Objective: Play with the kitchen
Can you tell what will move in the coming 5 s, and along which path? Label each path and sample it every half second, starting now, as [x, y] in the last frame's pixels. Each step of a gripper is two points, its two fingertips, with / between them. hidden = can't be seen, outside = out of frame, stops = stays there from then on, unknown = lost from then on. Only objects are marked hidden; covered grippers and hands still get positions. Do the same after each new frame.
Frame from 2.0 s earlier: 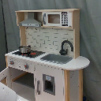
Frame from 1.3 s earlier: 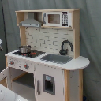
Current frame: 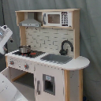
robot gripper: [12, 41]/[6, 50] [14, 41]/[9, 49] [17, 42]/[12, 49] [21, 43]/[15, 50] [23, 43]/[18, 50] [25, 43]/[20, 50] [27, 44]/[21, 50] [28, 44]/[23, 51] [27, 45]/[23, 51] [25, 45]/[21, 51] [25, 43]/[21, 50]

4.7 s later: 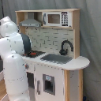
robot gripper: [24, 44]/[20, 51] [26, 42]/[22, 49] [28, 42]/[24, 49] [29, 42]/[26, 49] [27, 40]/[25, 48] [25, 40]/[23, 48] [21, 39]/[23, 47] [19, 37]/[22, 44] [18, 37]/[21, 44] [17, 37]/[20, 42] [16, 36]/[19, 42]

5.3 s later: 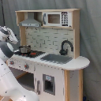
robot gripper: [16, 35]/[18, 41] [15, 34]/[17, 40] [13, 34]/[16, 40] [12, 35]/[14, 41] [13, 36]/[13, 43] [15, 37]/[14, 44] [18, 38]/[18, 45] [22, 40]/[21, 46] [25, 42]/[24, 48] [28, 44]/[25, 50] [27, 46]/[25, 51]

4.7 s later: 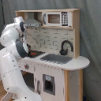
small steel pot: [25, 49] [25, 49] [25, 49] [21, 44] [18, 41] [21, 41] [24, 41] [30, 41] [32, 42] [33, 43] [35, 45]
robot gripper: [28, 45]/[26, 51] [26, 47]/[24, 51] [25, 48]/[24, 50] [21, 43]/[20, 45] [18, 40]/[17, 42] [21, 40]/[20, 42] [24, 39]/[23, 41] [28, 39]/[27, 42] [31, 40]/[30, 42] [32, 41]/[31, 44] [33, 43]/[32, 45]

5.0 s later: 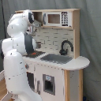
small steel pot: [35, 45] [38, 46] [41, 48] [44, 48] [47, 49] [53, 52] [56, 56] [56, 57] [56, 58] [55, 59] [55, 59]
robot gripper: [33, 43]/[32, 45] [36, 45]/[35, 47] [39, 46]/[38, 48] [41, 47]/[40, 49] [44, 48]/[43, 50] [50, 52]/[49, 54] [54, 56]/[53, 60] [54, 57]/[52, 61] [54, 57]/[51, 61] [52, 55]/[50, 60] [49, 51]/[46, 56]

